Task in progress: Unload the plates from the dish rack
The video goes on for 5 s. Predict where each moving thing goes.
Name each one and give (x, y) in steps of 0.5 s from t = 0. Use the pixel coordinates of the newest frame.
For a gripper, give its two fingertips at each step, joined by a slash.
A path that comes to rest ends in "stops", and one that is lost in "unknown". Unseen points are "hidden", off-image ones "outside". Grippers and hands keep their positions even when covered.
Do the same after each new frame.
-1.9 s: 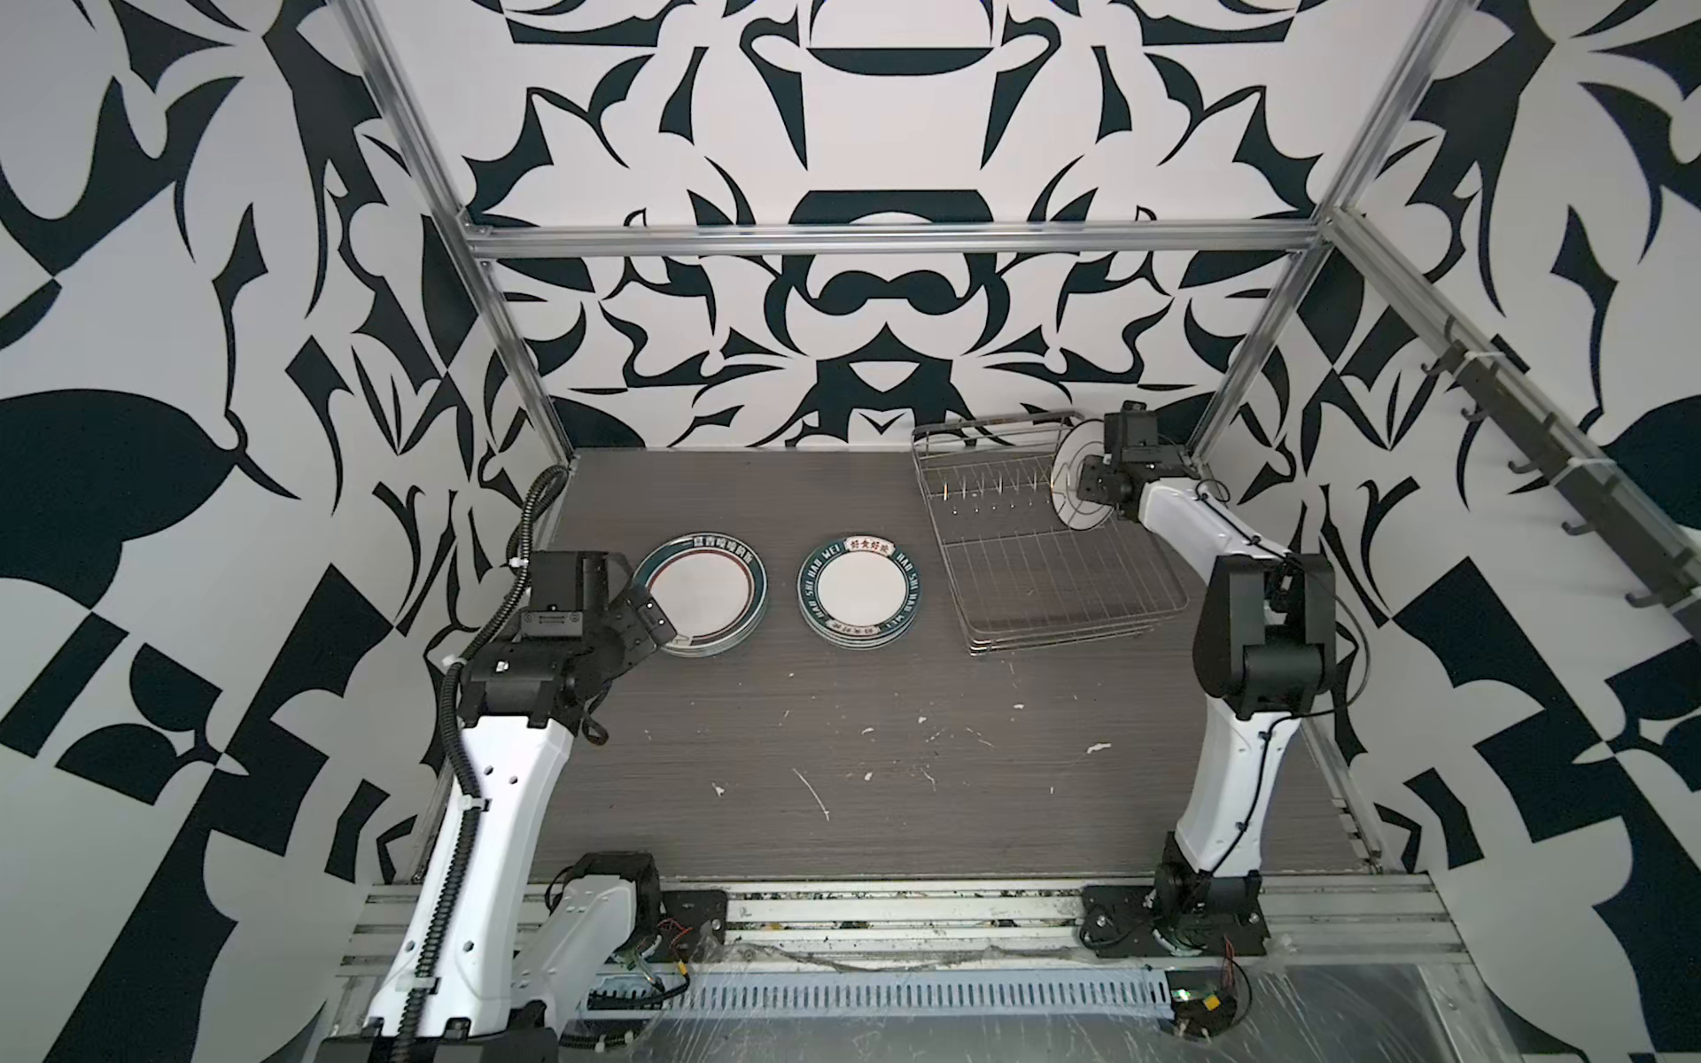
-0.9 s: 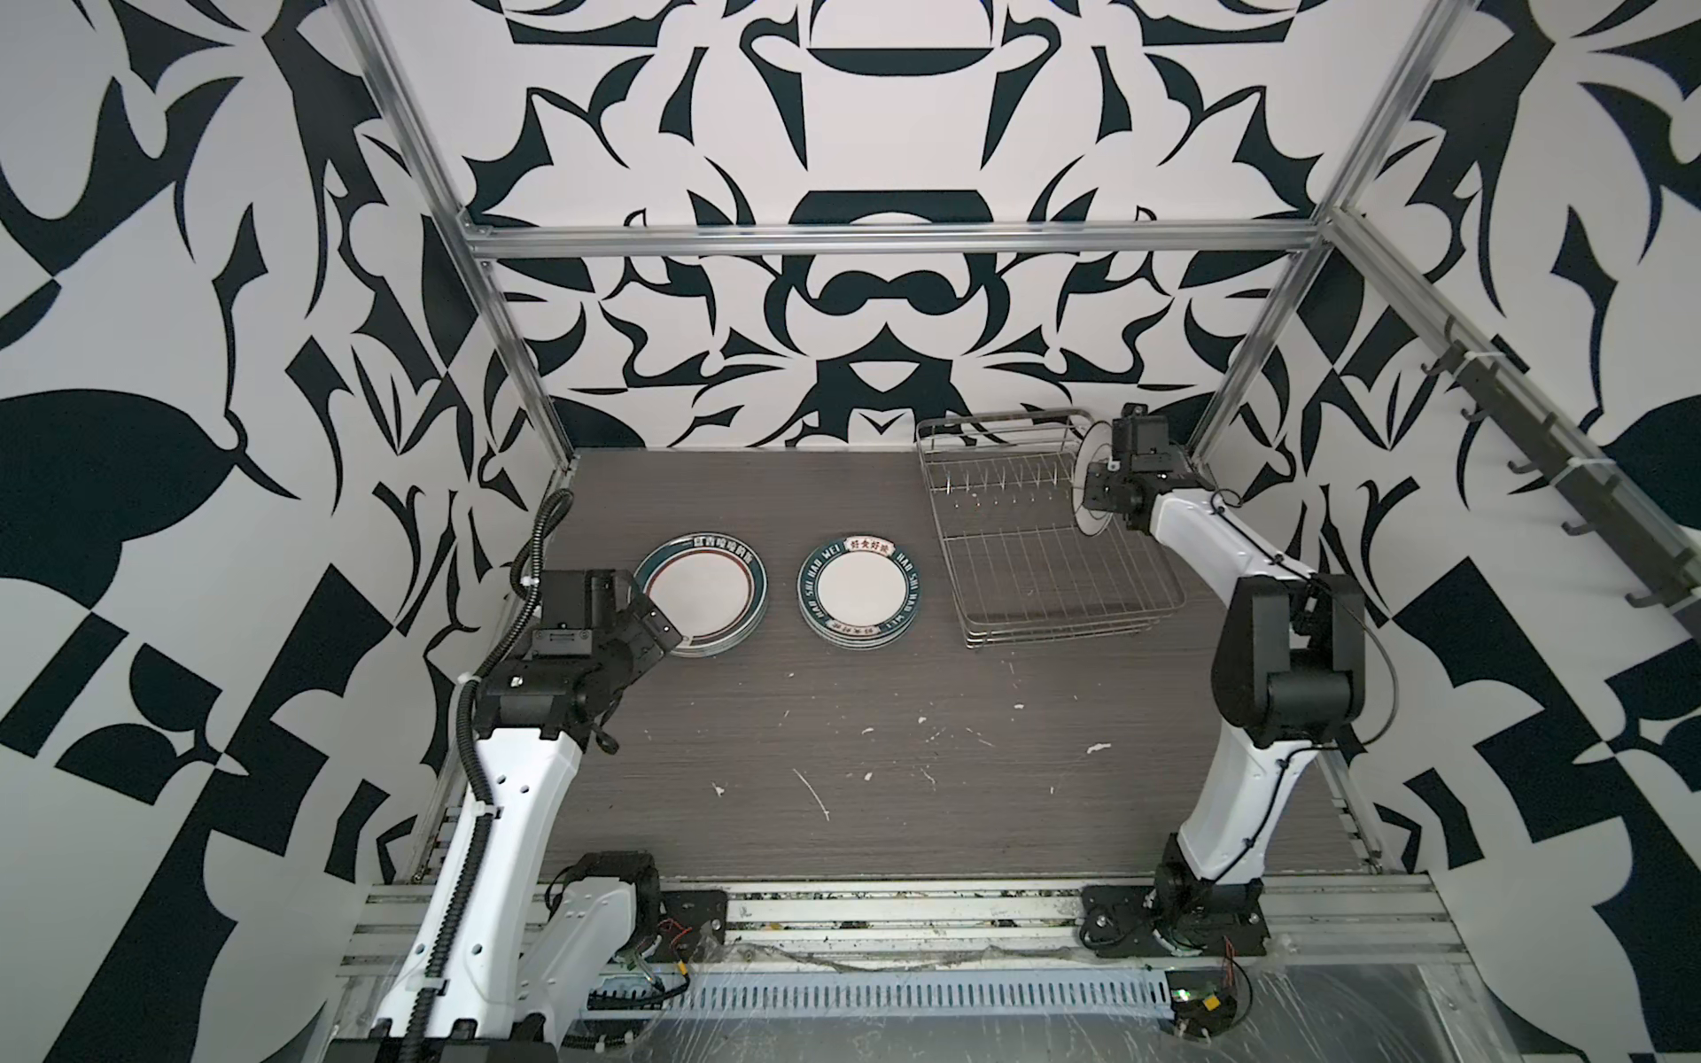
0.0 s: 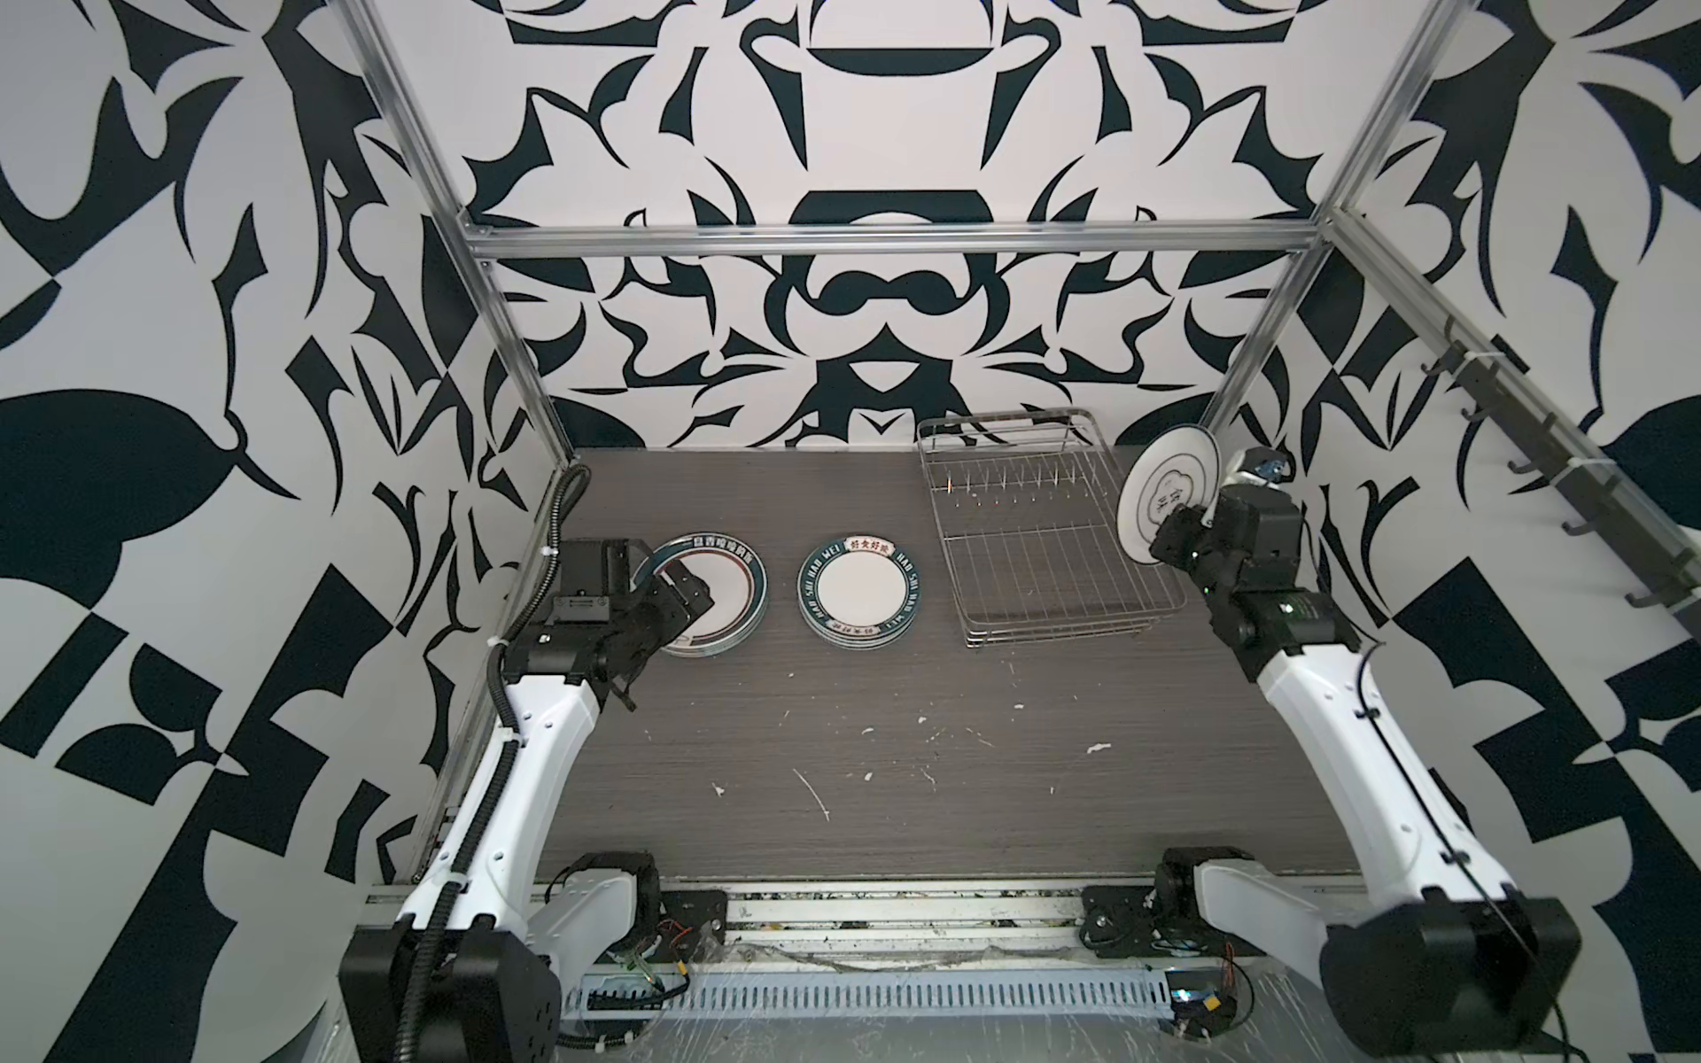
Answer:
white plate with thin dark rings: (1167, 494) (1068, 542) (882, 558) (831, 558) (806, 549) (775, 564) (759, 574) (769, 582) (791, 581) (812, 574) (825, 579)
robot's left gripper: (651, 635)/(704, 587) (739, 614)/(781, 571) (778, 597)/(813, 555) (790, 595)/(812, 565) (786, 580)/(791, 572) (757, 590)/(760, 585) (731, 595)/(735, 590) (741, 605)/(746, 600) (767, 600)/(772, 595) (787, 590)/(792, 586) (789, 605)/(805, 593)
robot's right gripper: (1180, 514)/(1187, 517) (1084, 565)/(1086, 570) (911, 572)/(913, 576) (853, 574)/(856, 579) (832, 566)/(834, 571) (817, 548)/(837, 571) (931, 511)/(977, 517) (1070, 570)/(1132, 576) (1091, 594)/(1152, 604) (1088, 606)/(1148, 616) (1088, 611)/(1147, 621)

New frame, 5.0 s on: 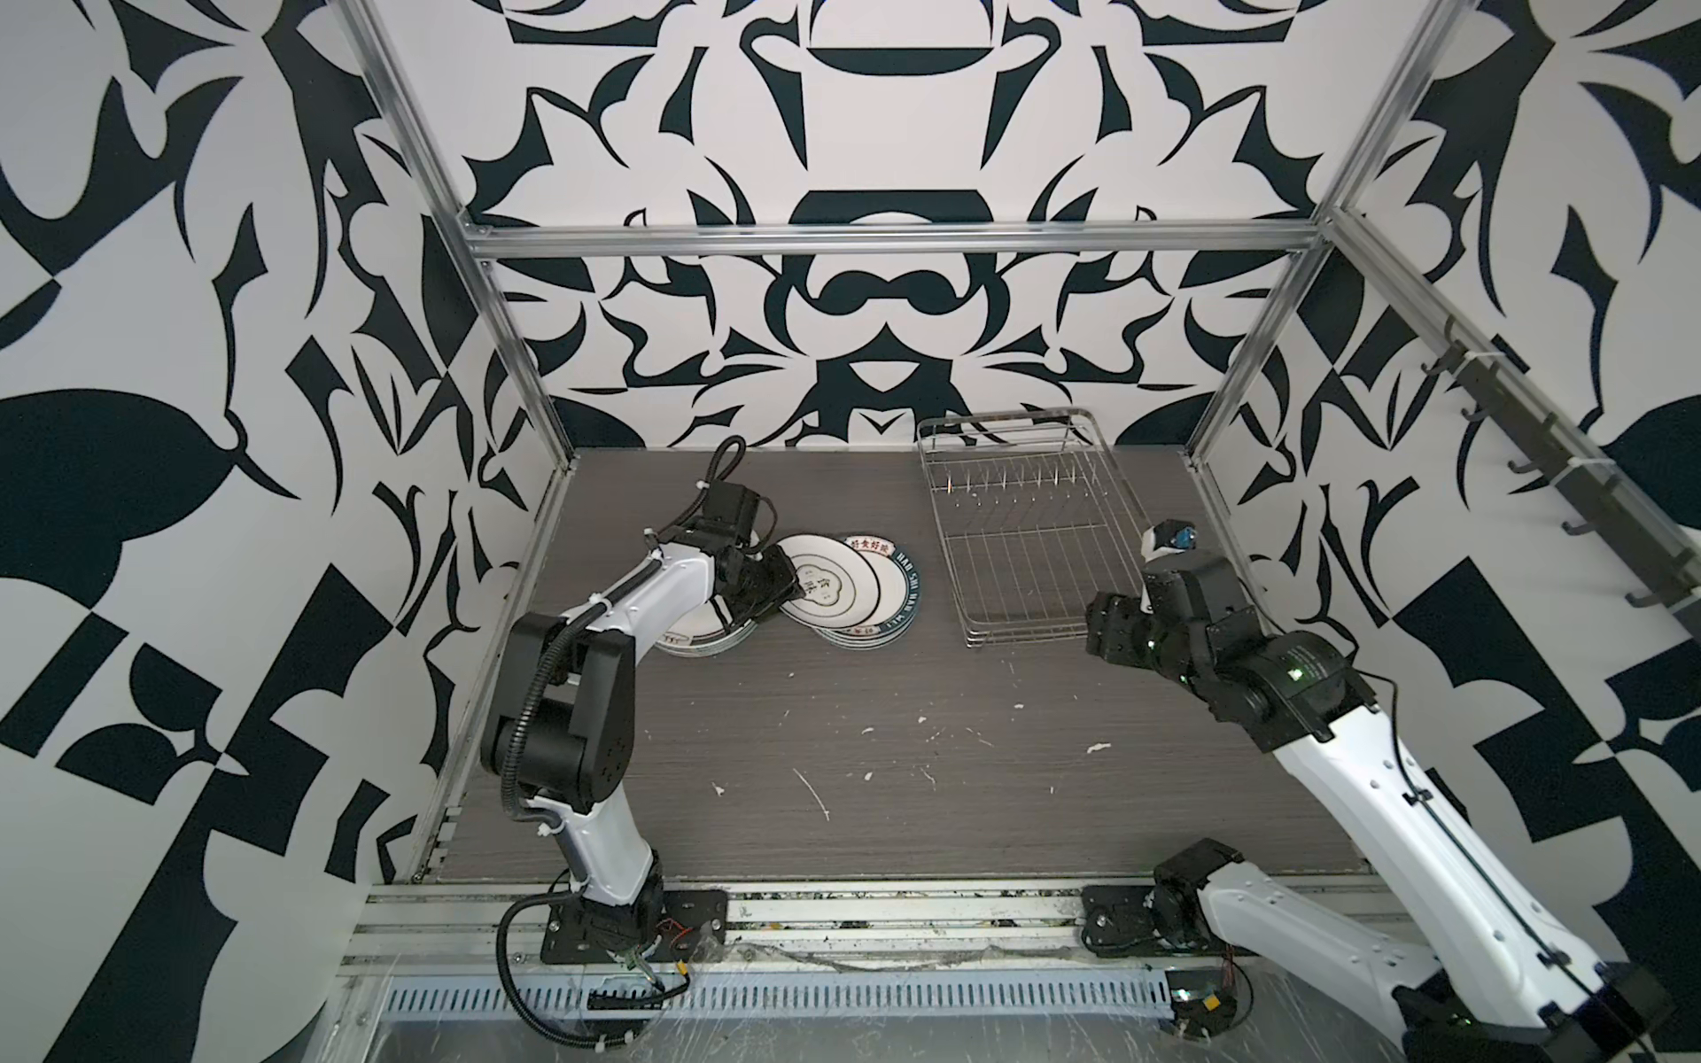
white plate with thin dark rings: (824, 579) (835, 578) (846, 577) stops
robot's left gripper: (789, 605)/(805, 593) (796, 602)/(822, 584) (805, 607)/(835, 587) (806, 612)/(840, 592) (805, 616)/(842, 596) (740, 586)/(791, 564) (641, 571)/(715, 543) (635, 584)/(708, 576) (634, 598)/(702, 594) (626, 608)/(694, 603) (616, 605)/(685, 595)
robot's right gripper: (1088, 611)/(1147, 621) (1075, 621)/(1133, 628) (1060, 624)/(1115, 630) (1057, 628)/(1112, 634) (1053, 628)/(1109, 634) (1048, 567)/(1121, 574) (1100, 515)/(1183, 532) (1083, 583)/(1161, 582) (1083, 592)/(1157, 594) (1078, 571)/(1149, 578) (1085, 561)/(1156, 574)

